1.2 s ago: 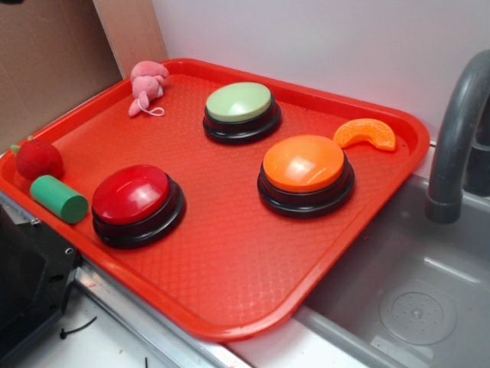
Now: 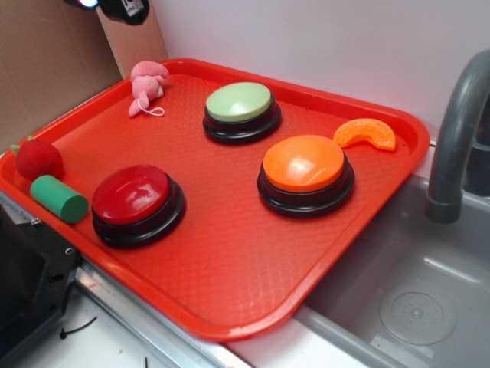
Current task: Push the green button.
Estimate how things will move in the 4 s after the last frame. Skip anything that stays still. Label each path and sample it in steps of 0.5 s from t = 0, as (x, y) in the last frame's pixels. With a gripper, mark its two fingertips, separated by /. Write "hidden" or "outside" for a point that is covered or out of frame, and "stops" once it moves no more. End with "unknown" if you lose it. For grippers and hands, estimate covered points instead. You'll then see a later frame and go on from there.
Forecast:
robot's right gripper: (106, 9)/(144, 19) (155, 32)/(194, 44) (197, 55)/(238, 71) (221, 82)/(260, 100) (224, 91)/(262, 109) (209, 69)/(246, 88) (199, 57)/(238, 74) (188, 52)/(228, 68) (182, 42)/(223, 58)

